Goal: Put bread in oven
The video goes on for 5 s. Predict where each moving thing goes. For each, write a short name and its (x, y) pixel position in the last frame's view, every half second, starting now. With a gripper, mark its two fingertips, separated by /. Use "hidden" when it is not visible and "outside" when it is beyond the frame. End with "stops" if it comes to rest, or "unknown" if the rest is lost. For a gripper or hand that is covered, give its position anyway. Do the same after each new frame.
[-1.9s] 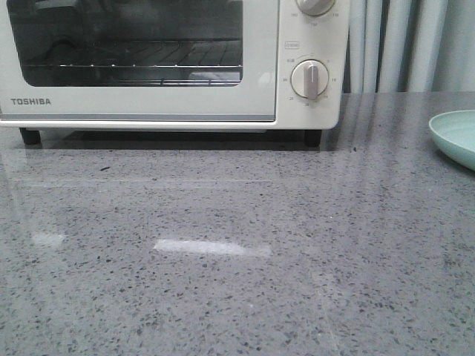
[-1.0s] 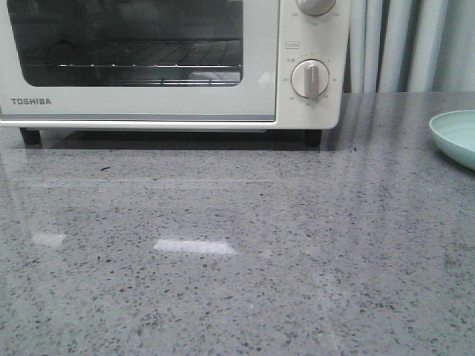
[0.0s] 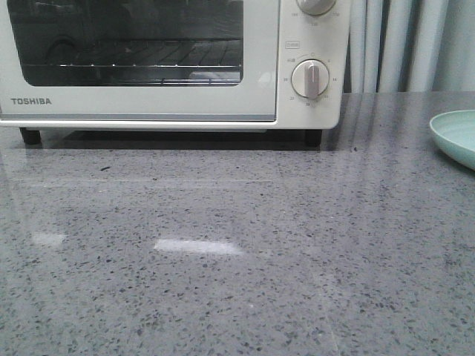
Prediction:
oven door with glass window: (137, 58) (137, 58) (137, 58) (137, 58) (137, 58) (137, 60) (134, 160) stops

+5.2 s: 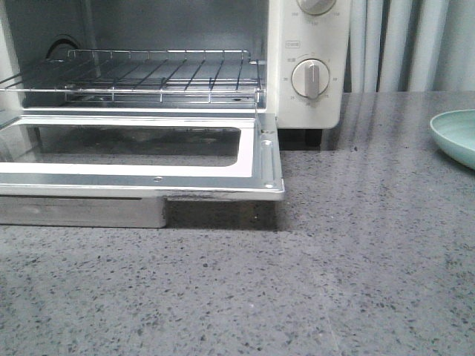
golden croissant: hidden hidden hidden hidden (229, 46) (172, 34) (146, 31) (159, 42) (162, 51) stops
black robot gripper: outside outside outside outside (269, 23)/(222, 14) (201, 19)/(161, 9) (168, 23)/(128, 12) (171, 37)/(145, 18) (150, 47)/(178, 9) (123, 42)/(134, 11) outside

